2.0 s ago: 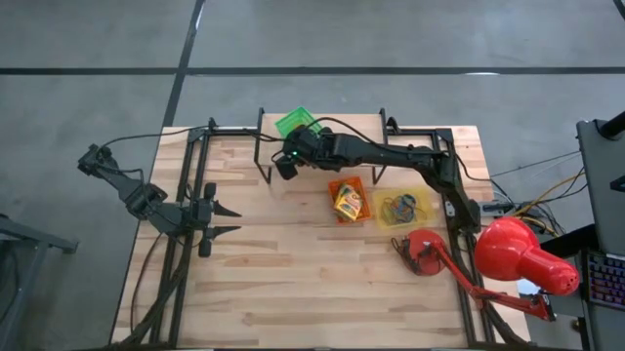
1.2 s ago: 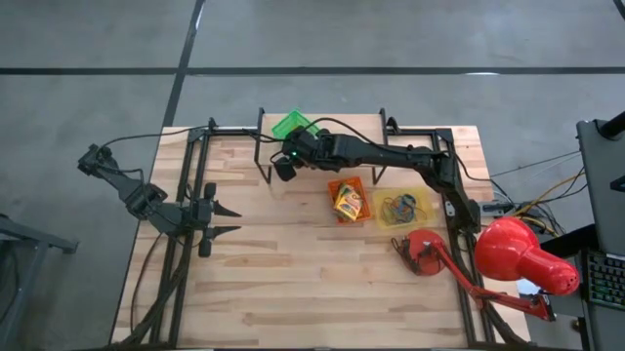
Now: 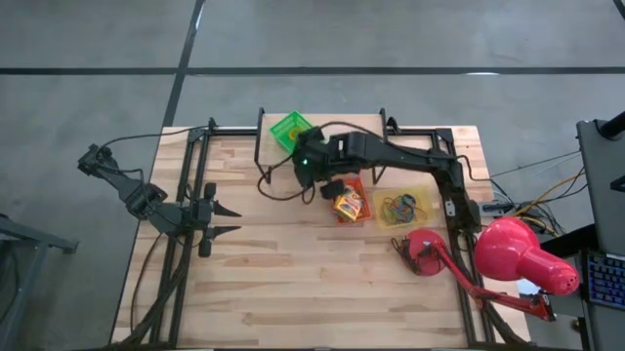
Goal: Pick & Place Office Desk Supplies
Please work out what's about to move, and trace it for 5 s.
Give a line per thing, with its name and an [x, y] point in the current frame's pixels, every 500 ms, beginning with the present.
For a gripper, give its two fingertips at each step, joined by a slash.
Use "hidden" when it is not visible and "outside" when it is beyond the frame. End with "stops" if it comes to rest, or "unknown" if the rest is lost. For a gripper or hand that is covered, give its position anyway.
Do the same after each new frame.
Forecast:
robot's right gripper: [313, 167]/[310, 161] [316, 155]/[313, 150] [316, 158]/[313, 152] [313, 157]/[311, 152] [310, 155]/[309, 152] [307, 153]/[305, 146] [309, 155]/[306, 147] [310, 155]/[307, 149] [308, 155]/[305, 147] [309, 143]/[306, 132] [311, 150]/[308, 139]

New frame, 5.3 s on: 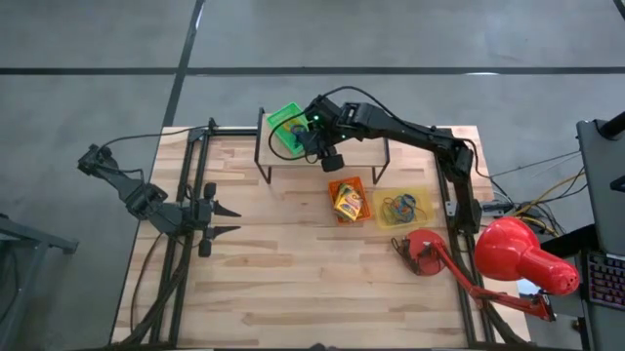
robot's right gripper: [312, 151]/[308, 140] [312, 152]/[309, 142] [308, 147]/[307, 143] [300, 147]/[300, 146] [295, 149]/[295, 148] [286, 149]/[286, 148] [285, 149]/[285, 148] [284, 148]/[284, 147] [282, 152]/[282, 147] [286, 166]/[286, 161] [313, 192]/[313, 186]

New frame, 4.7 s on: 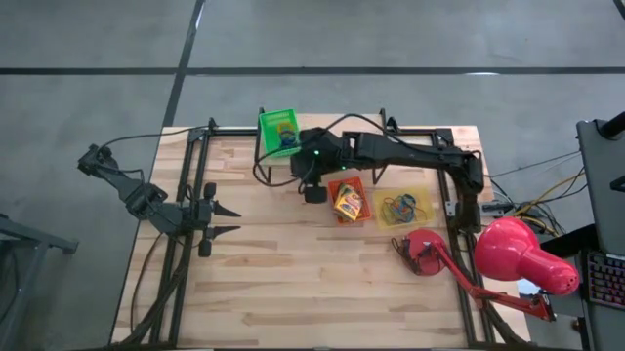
robot's right gripper: [292, 175]/[292, 169] [329, 202]/[328, 196] [351, 218]/[351, 209] [359, 225]/[359, 216] [360, 227]/[360, 217] [359, 225]/[358, 216] [358, 222]/[357, 219] [357, 221]/[357, 221] [350, 225]/[350, 225] stops

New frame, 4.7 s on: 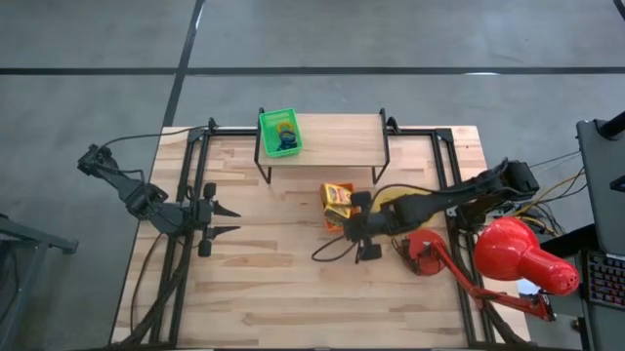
orange basket with crayon boxes: [339, 207] [336, 201] [334, 196] [335, 170] [333, 146] [329, 132] [324, 130] stops
robot's right gripper: [348, 227]/[348, 227] [348, 226]/[348, 226] [343, 219]/[343, 219] [343, 193]/[343, 193] [338, 165]/[338, 165] [335, 150]/[335, 150] [329, 151]/[329, 151] [326, 147]/[326, 147] [326, 151]/[326, 150] [323, 155]/[323, 146] [321, 155]/[321, 145]

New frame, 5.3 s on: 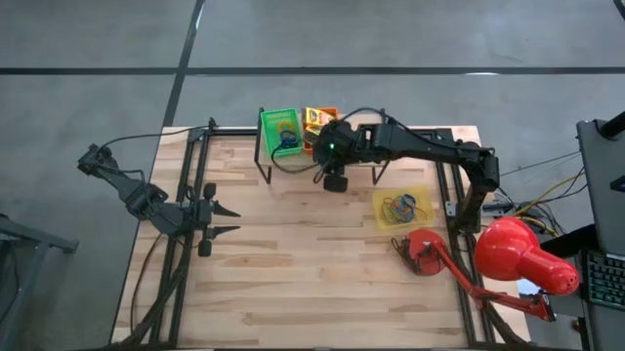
yellow tray with rubber bands: [403, 208] [403, 208] [403, 208] [403, 208] [403, 208] [403, 208] [403, 208] [403, 208] [402, 208] [382, 202] [360, 197]
robot's right gripper: [321, 163]/[322, 154] [342, 187]/[343, 180] [357, 199]/[367, 194] [366, 207]/[378, 204] [369, 214]/[380, 211] [369, 215]/[380, 212] [368, 219]/[378, 217] [371, 222]/[378, 220] [375, 222]/[375, 222] [362, 222]/[362, 222] [347, 228]/[347, 228]

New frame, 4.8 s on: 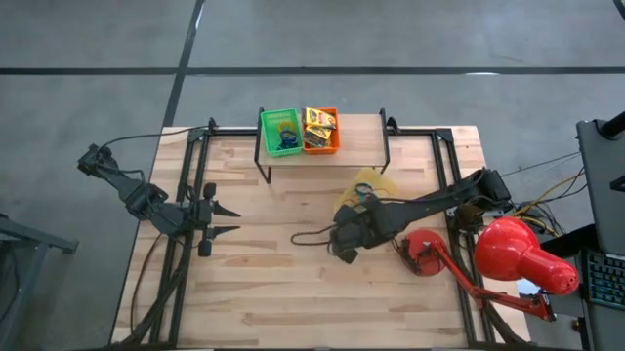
yellow tray with rubber bands: [366, 199] [352, 195] [360, 174] [370, 138] [363, 128] [360, 126] [358, 125] [358, 128] stops
robot's right gripper: [351, 227]/[351, 227] [351, 226]/[351, 226] [367, 211]/[367, 211] [373, 171]/[373, 171] [372, 158]/[372, 158] [367, 155]/[367, 155] [363, 155]/[363, 155] [363, 159]/[363, 159] [363, 159]/[363, 159] [363, 162]/[362, 157] [364, 158]/[363, 152]

